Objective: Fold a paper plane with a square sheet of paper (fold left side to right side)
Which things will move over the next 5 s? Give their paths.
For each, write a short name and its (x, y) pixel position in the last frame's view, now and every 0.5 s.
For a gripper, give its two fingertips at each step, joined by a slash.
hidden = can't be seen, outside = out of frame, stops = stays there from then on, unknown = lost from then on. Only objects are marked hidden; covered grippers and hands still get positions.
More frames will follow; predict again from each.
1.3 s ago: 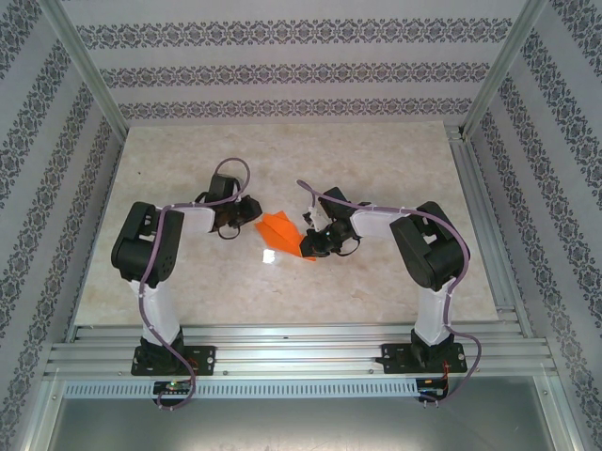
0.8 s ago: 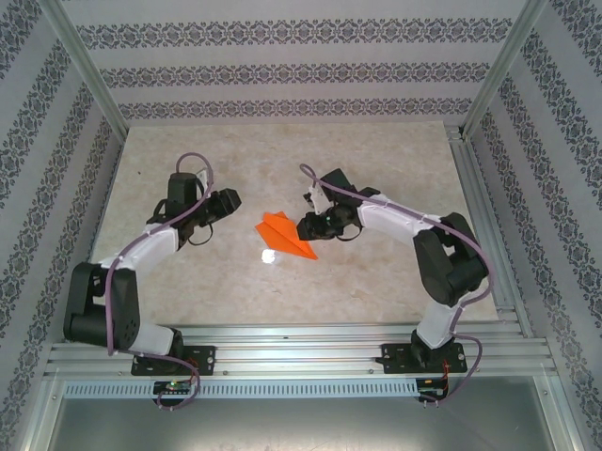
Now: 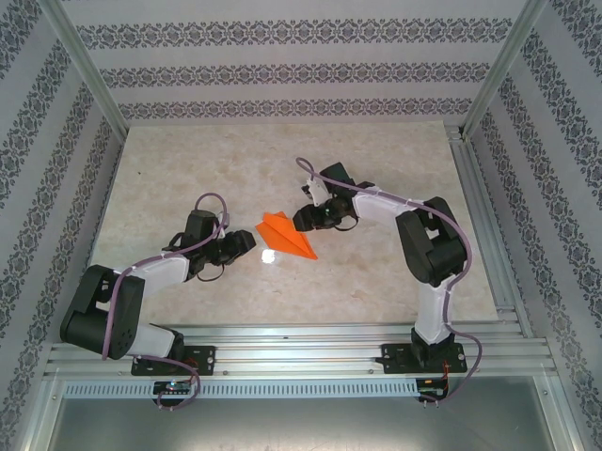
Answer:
orange folded paper: (285, 235) (288, 228) (291, 221) (294, 214) (291, 216) (288, 214) (290, 206) (293, 202) (293, 202) (305, 205) (315, 205)
robot's left gripper: (247, 250)/(256, 243) (247, 247)/(256, 240) (254, 239)/(263, 232) (273, 201)/(279, 194) (276, 204)/(283, 197) (283, 201)/(285, 199) (287, 193)/(287, 193) (291, 189)/(291, 189) (291, 189)/(292, 188) (261, 189)/(272, 184) (256, 197)/(270, 180)
robot's right gripper: (295, 228)/(306, 227) (284, 227)/(293, 226) (292, 221)/(292, 221) (297, 206)/(297, 206) (296, 205)/(296, 205) (291, 207)/(291, 207) (316, 199)/(326, 201) (300, 212)/(308, 212) (298, 213)/(299, 213) (311, 213)/(311, 213) (322, 221)/(322, 221)

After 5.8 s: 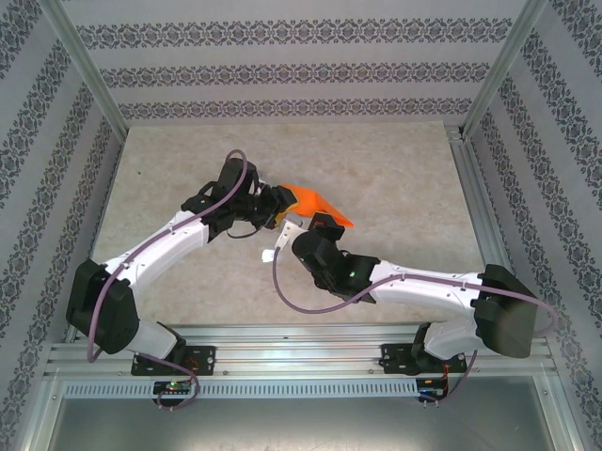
orange folded paper: (312, 205) (304, 206) (304, 206) (314, 219) (318, 226) (317, 231) (317, 235) (319, 238) (321, 241) stops
robot's left gripper: (290, 215)/(297, 204) (293, 208)/(293, 207) (294, 201)/(294, 200) (307, 213)/(307, 213) (309, 218)/(309, 219) (285, 201)/(295, 205) (279, 224)/(286, 225) (314, 248)/(325, 252) (323, 243)/(335, 257) (325, 245)/(331, 252) (330, 249)/(331, 249)
robot's right gripper: (317, 215)/(317, 215) (313, 225)/(318, 215) (333, 204)/(360, 186) (326, 212)/(334, 211) (326, 217)/(328, 217) (327, 216)/(327, 216) (330, 229)/(330, 229) (335, 230)/(335, 230) (334, 238)/(334, 238) (335, 237)/(335, 237) (336, 235)/(339, 239)

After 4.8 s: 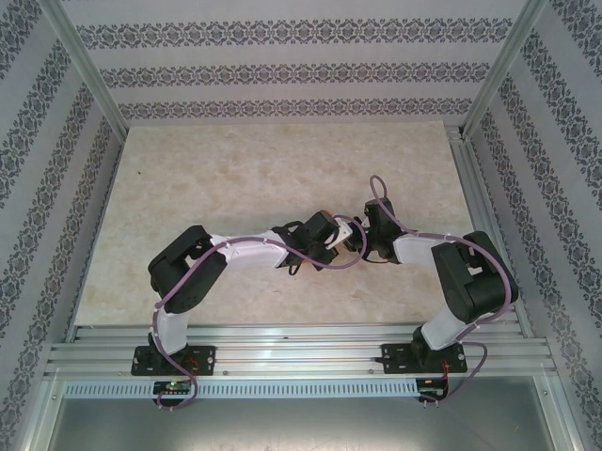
robot's left gripper: (328, 248)/(329, 250) (330, 251)/(330, 251) (324, 256)/(324, 256) (320, 245)/(320, 245) (323, 247)/(323, 247) (323, 250)/(324, 250) (324, 256)/(324, 256) (324, 257)/(324, 257) (323, 256)/(323, 256) (320, 256)/(321, 257) (318, 259)/(318, 259)
robot's right gripper: (335, 237)/(336, 237) (349, 223)/(356, 231) (353, 222)/(362, 231) (352, 226)/(358, 232) (343, 214)/(351, 220) (332, 212)/(336, 215) (336, 215)/(341, 218) (342, 216)/(351, 221) (343, 222)/(353, 220) (343, 242)/(352, 229) (340, 258)/(347, 244)

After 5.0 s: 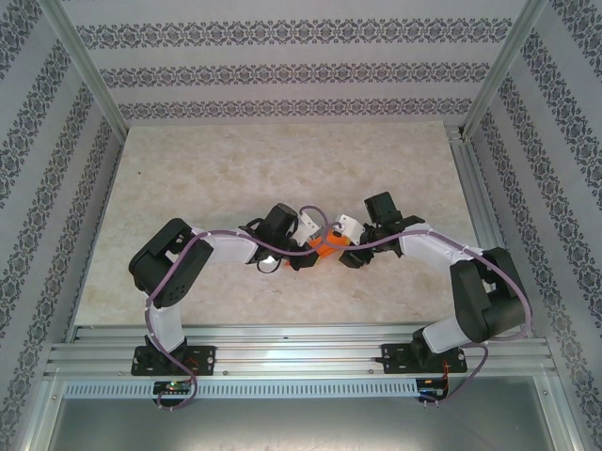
orange folded paper: (322, 245) (319, 245) (315, 245) (312, 245) (311, 243) (313, 242) (314, 238) (315, 232) (316, 230) (316, 234) (316, 238)
robot's left gripper: (318, 259)/(318, 259) (316, 256)/(317, 256) (314, 256)/(315, 256) (313, 250)/(319, 255) (290, 231)/(301, 242) (289, 247)/(292, 250) (296, 247)/(296, 247) (299, 245)/(299, 245) (300, 245)/(300, 245) (279, 239)/(294, 242) (303, 243)/(317, 258)
robot's right gripper: (340, 258)/(347, 244) (334, 256)/(338, 245) (333, 250)/(333, 249) (333, 248)/(334, 247) (347, 205)/(361, 198) (345, 222)/(359, 221) (343, 235)/(352, 243) (332, 233)/(339, 245) (329, 235)/(329, 237) stops

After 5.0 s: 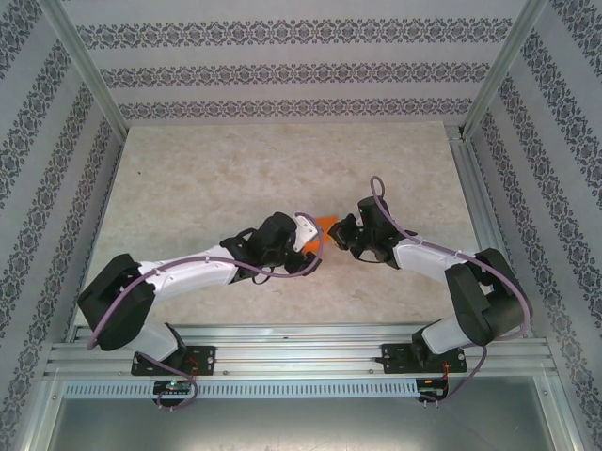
orange folded paper: (316, 238) (317, 241) (317, 240) (322, 243) (330, 247) (336, 247) stops
robot's left gripper: (303, 244)/(317, 258) (312, 251)/(326, 267) (314, 255)/(318, 259) (317, 258)/(317, 258) (321, 263)/(321, 264) (324, 263)/(325, 263) (324, 263)/(324, 263) (327, 260)/(327, 260) (327, 259)/(327, 260) (324, 256)/(325, 257) (323, 253)/(324, 255)
robot's right gripper: (328, 234)/(328, 234) (329, 239)/(329, 239) (328, 236)/(328, 236) (330, 234)/(334, 240) (355, 222)/(363, 228) (344, 221)/(350, 225) (342, 227)/(348, 229) stops

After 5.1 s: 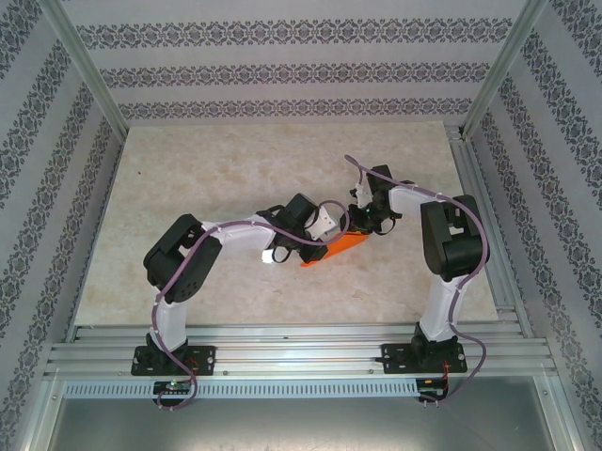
robot's left gripper: (323, 252)/(324, 253) (323, 253)/(324, 254) (322, 254)/(324, 255) (323, 253)/(325, 255) (323, 253)/(325, 255) (324, 254)/(325, 255) (316, 255)/(319, 259) (310, 251)/(314, 253) (310, 257)/(314, 258) (312, 259)/(314, 260) (311, 264)/(311, 264)
robot's right gripper: (341, 231)/(347, 232) (341, 231)/(346, 232) (340, 229)/(347, 231) (349, 218)/(355, 220) (335, 238)/(340, 240) (336, 244)/(340, 246) (335, 244)/(339, 246) (334, 245)/(338, 246) (333, 245)/(337, 247) (332, 245)/(337, 247) (337, 234)/(345, 237)

